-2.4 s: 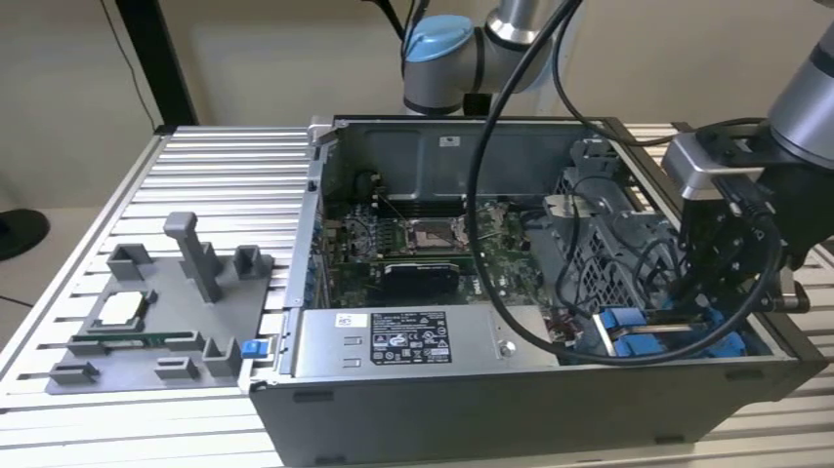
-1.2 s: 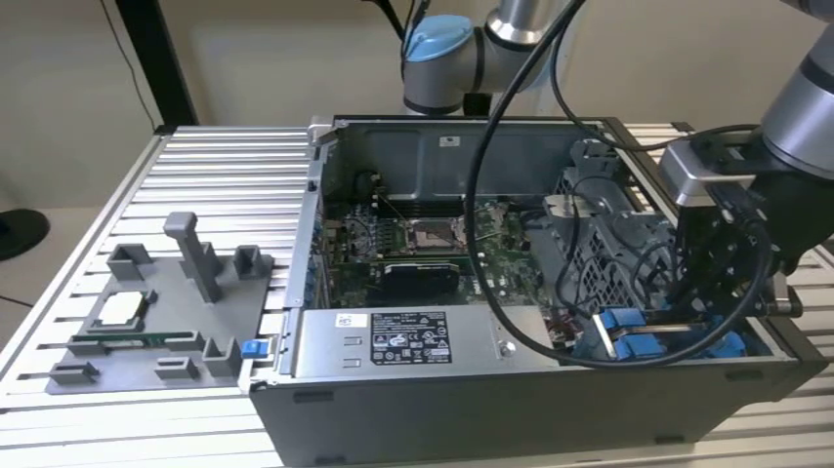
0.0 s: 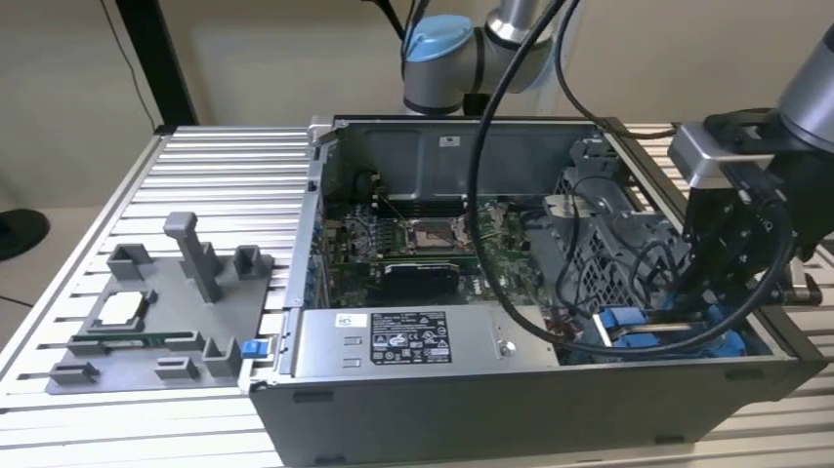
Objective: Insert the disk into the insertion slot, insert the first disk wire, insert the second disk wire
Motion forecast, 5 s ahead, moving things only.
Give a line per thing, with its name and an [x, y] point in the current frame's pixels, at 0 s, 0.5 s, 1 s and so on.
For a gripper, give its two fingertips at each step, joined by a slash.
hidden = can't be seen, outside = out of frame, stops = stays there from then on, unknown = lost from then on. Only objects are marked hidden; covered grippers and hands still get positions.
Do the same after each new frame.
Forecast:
blue disk wire: [691, 309] [691, 300] [690, 296] [689, 289] [690, 288] [693, 291] stops
gripper: [679, 253]/[724, 331] [687, 240]/[736, 318] [689, 238]/[738, 316] [692, 233]/[741, 312] [691, 228]/[741, 306] [695, 225]/[745, 302] [702, 220]/[752, 295] [707, 214]/[759, 288] [717, 213]/[770, 287] [715, 217]/[768, 290] [713, 220]/[766, 293]

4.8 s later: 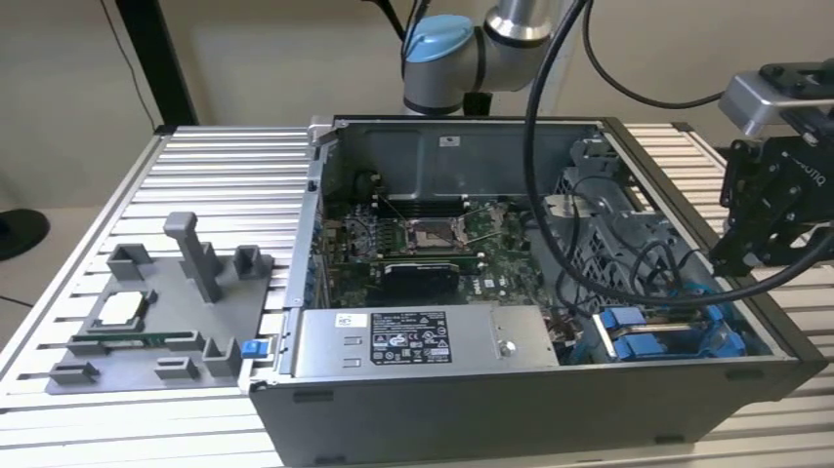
gripper: [714, 218]/[767, 292] [712, 221]/[764, 294] [712, 222]/[763, 295] [727, 265]/[727, 265] [733, 256]/[733, 256] [727, 251]/[727, 251] [711, 251]/[711, 251] [690, 252]/[690, 252] [668, 255]/[668, 255] [653, 259]/[653, 259] [653, 261]/[653, 261]

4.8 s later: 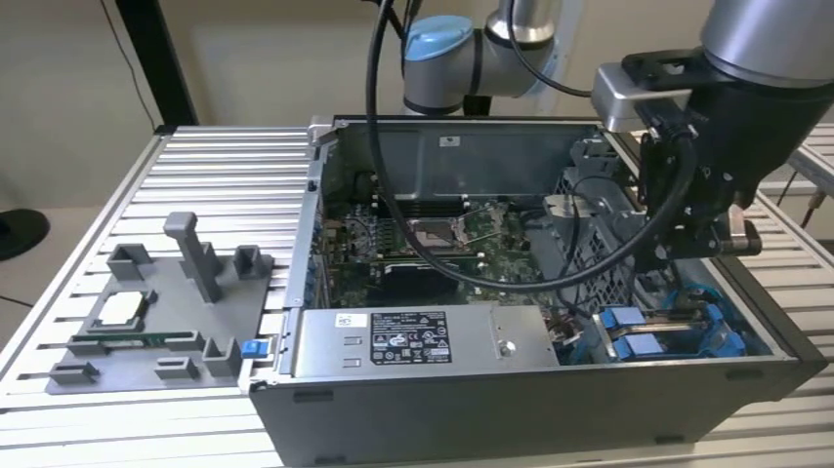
gripper: [651, 260]/[651, 260] [658, 262]/[658, 262] [662, 265]/[662, 265] [659, 273]/[659, 273] [658, 281]/[658, 281] [665, 287]/[665, 287] [674, 292]/[674, 292] [675, 294]/[675, 294] stops

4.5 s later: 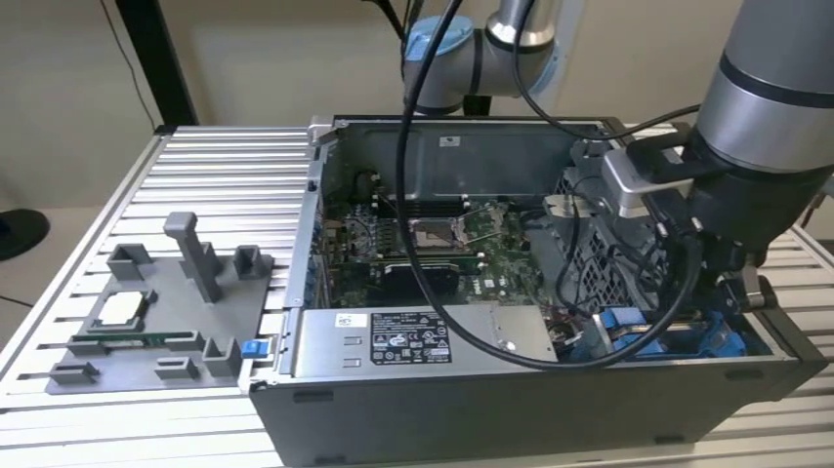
gripper: [676, 298]/[676, 298] [677, 300]/[677, 300] [677, 300]/[677, 300] [677, 300]/[677, 300] [677, 300]/[677, 300] [677, 302]/[677, 302] [676, 304]/[676, 304] [675, 306]/[675, 306] [657, 261]/[705, 340] [668, 245]/[718, 325] [672, 237]/[725, 318]

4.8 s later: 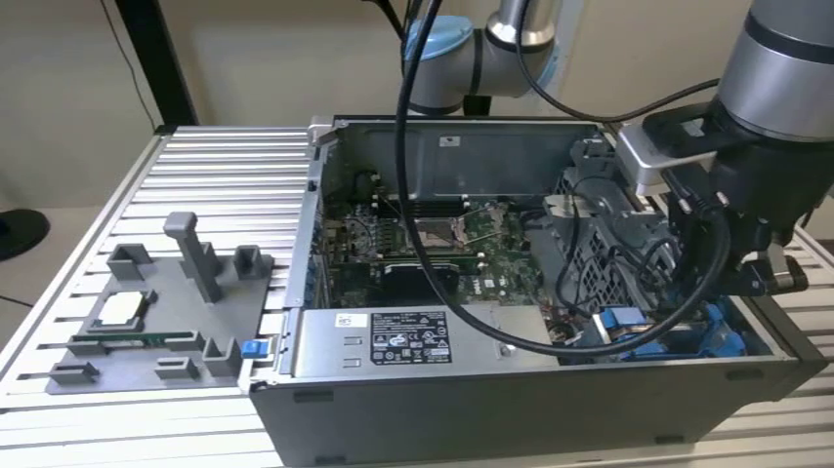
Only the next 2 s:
gripper: [672, 237]/[725, 318] [692, 283]/[692, 283] stops

